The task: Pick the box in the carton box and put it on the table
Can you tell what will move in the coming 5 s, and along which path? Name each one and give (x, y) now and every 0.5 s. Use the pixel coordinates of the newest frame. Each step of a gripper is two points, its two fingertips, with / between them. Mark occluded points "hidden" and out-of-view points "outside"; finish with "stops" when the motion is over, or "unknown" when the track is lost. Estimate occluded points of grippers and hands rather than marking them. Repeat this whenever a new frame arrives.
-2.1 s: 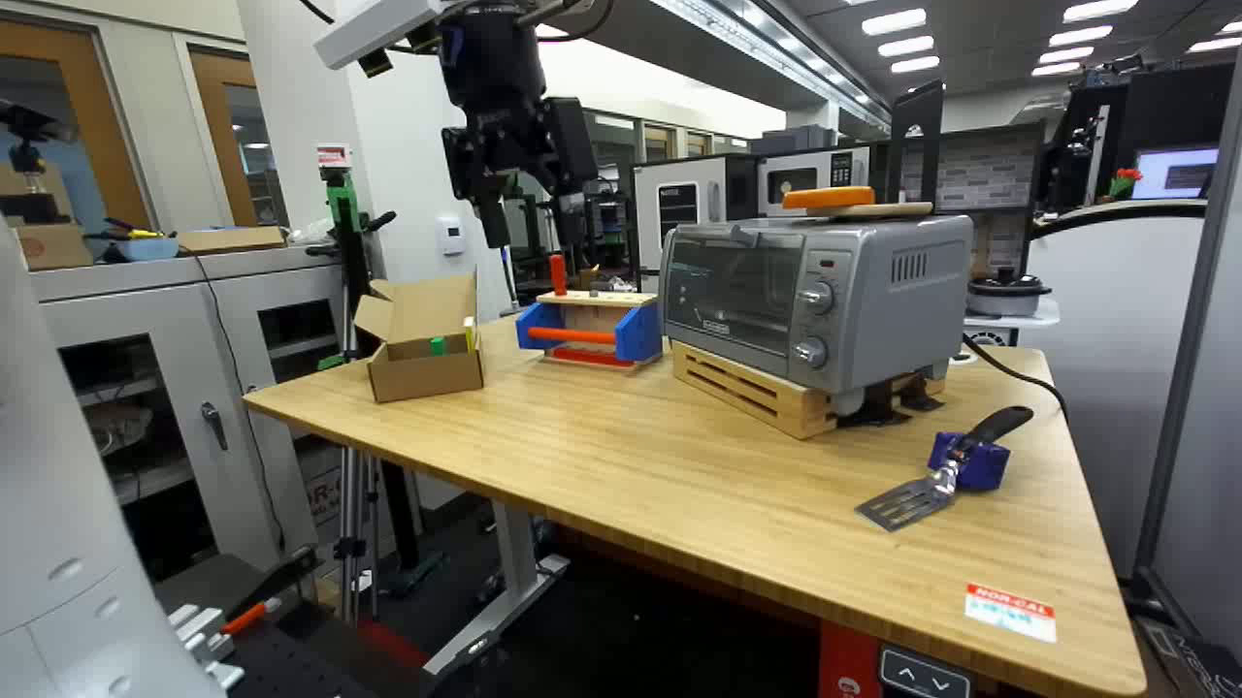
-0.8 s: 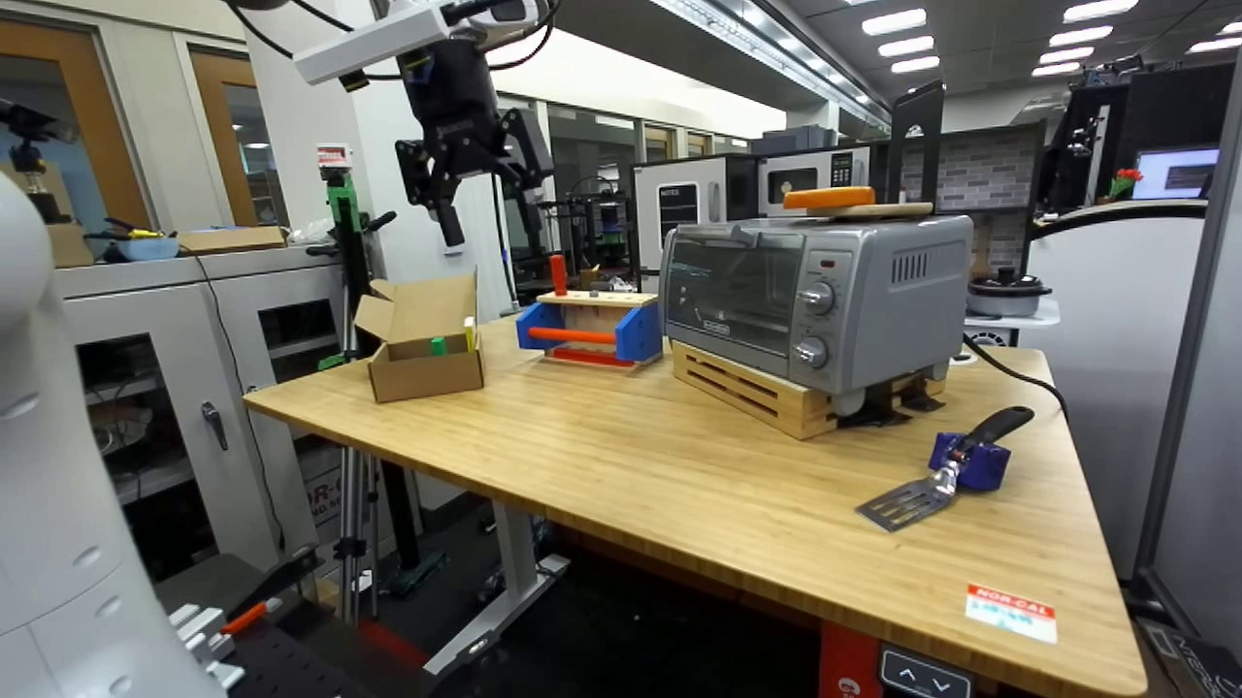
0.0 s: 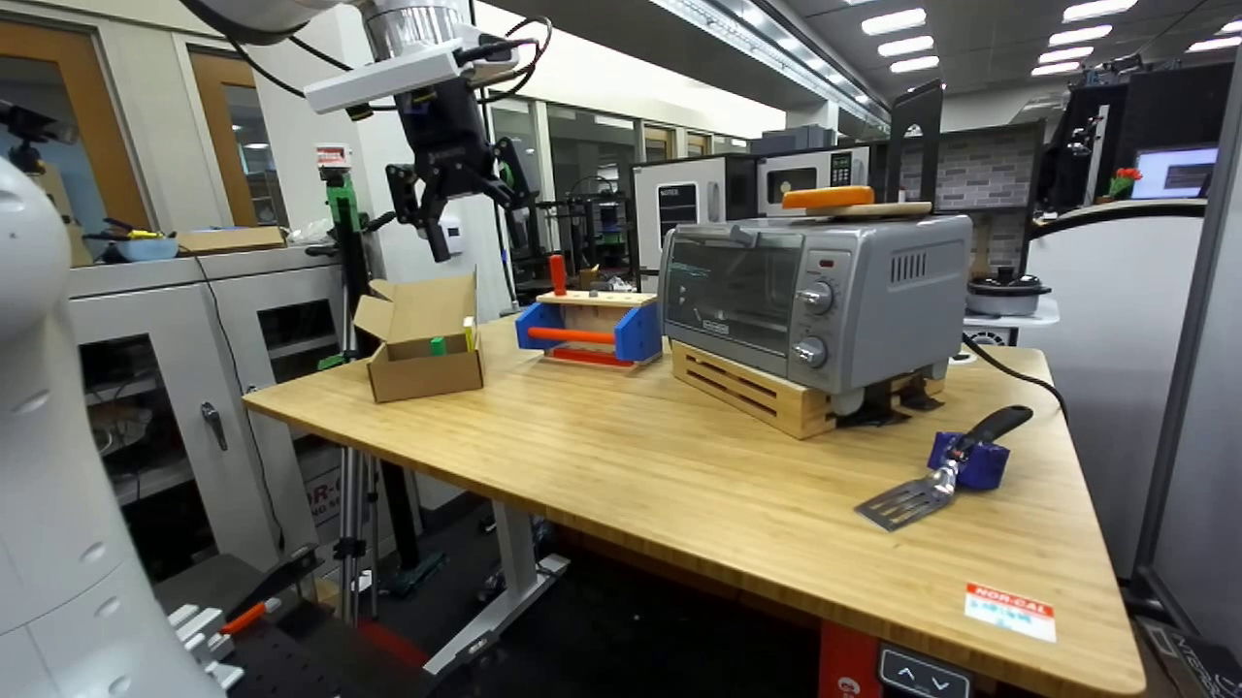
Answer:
gripper: (518, 248)/(447, 261) (508, 238)/(438, 248) (506, 233)/(441, 243) (509, 224)/(449, 237) (510, 224)/(450, 237) (512, 224)/(452, 238) (514, 237)/(457, 254) (508, 258)/(457, 277) (496, 275)/(448, 292) (490, 275)/(443, 292) (487, 288)/(441, 304)

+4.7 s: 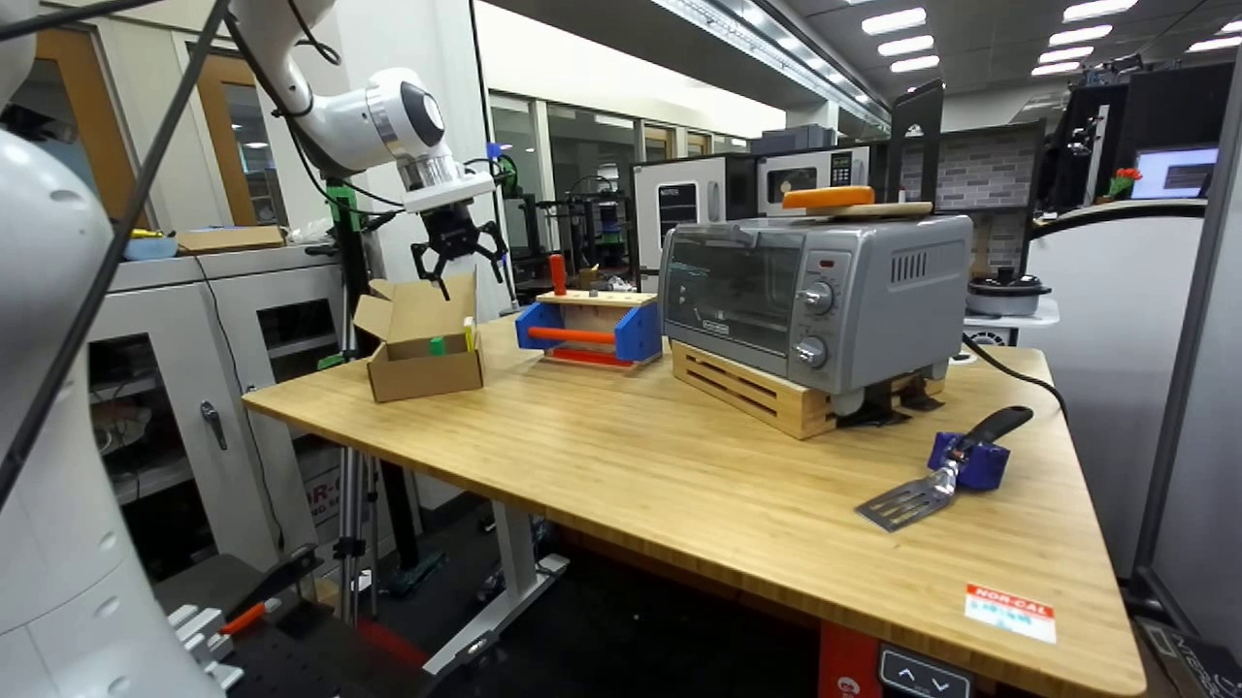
small yellow and white box: (470, 349) (470, 349) (470, 349) (470, 349) (470, 349) (470, 349) (472, 349) (473, 349) (476, 341) (484, 324) (499, 299)
gripper: (496, 283)/(449, 300) (477, 288)/(431, 304) (480, 303)/(434, 318) (487, 314)/(441, 328) (500, 320)/(454, 334) (490, 326)/(444, 338) (483, 327)/(449, 336) (472, 337)/(463, 339) (475, 330)/(468, 332) (476, 309)/(469, 311) (483, 277)/(476, 279)

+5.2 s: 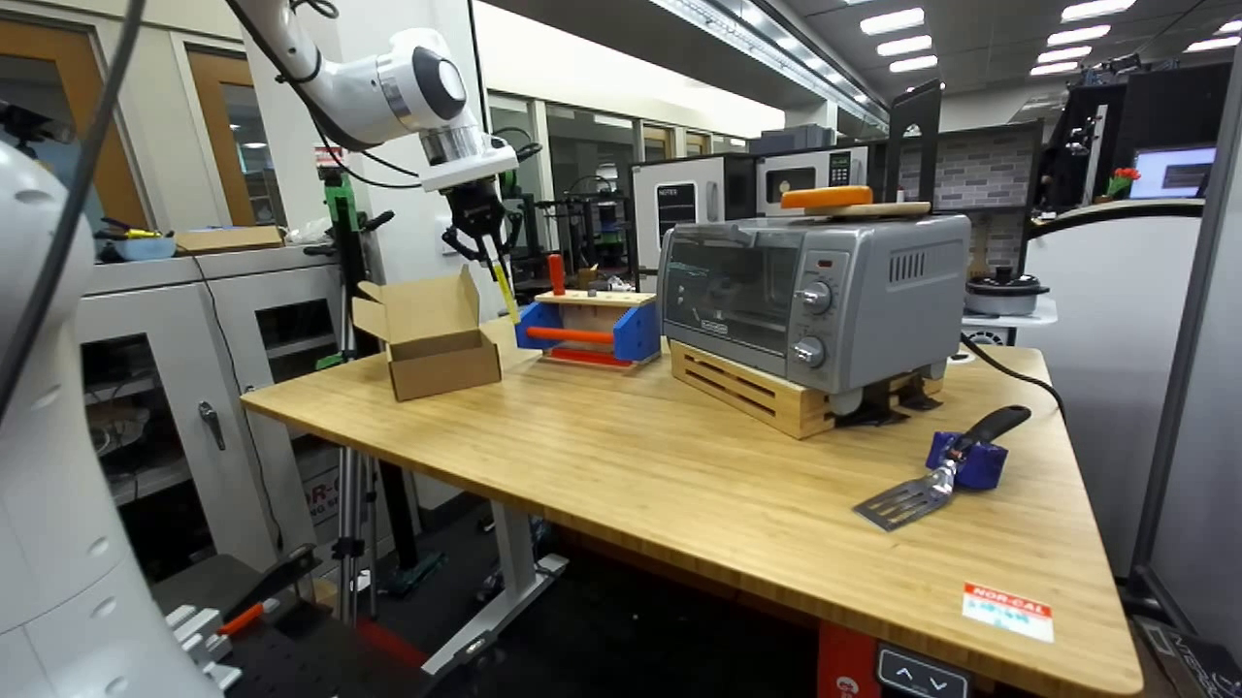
small yellow and white box: (505, 289) (522, 329) (500, 352) (481, 363) (480, 373) (477, 380) stops
gripper: (505, 278)/(497, 280) (526, 314)/(517, 316) (505, 337)/(497, 338) (487, 349)/(479, 349) (483, 360)/(475, 360) (482, 367)/(473, 367) (480, 367)/(472, 367) (475, 370)/(467, 370) (473, 373)/(464, 373) (482, 373)/(455, 374) (496, 365)/(441, 367)

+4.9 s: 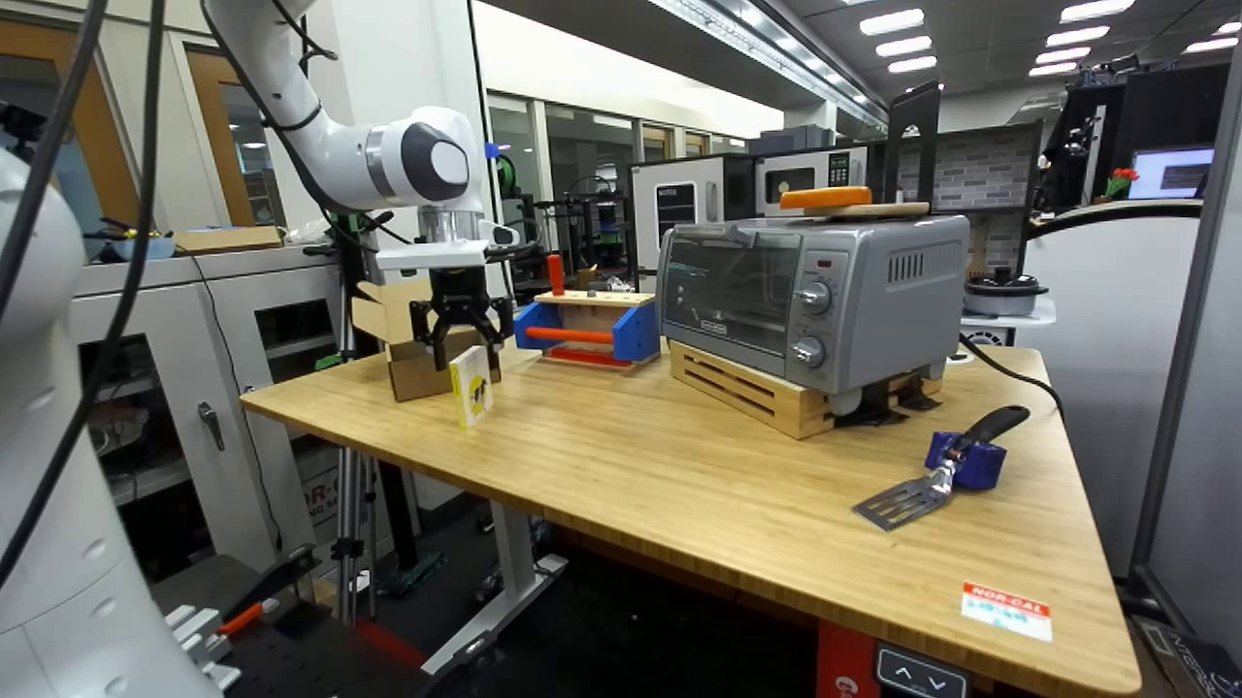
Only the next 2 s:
gripper: (493, 368)/(445, 370) (499, 345)/(443, 349) (444, 302)/(387, 310) (404, 298)/(347, 310) (429, 239)/(371, 256)

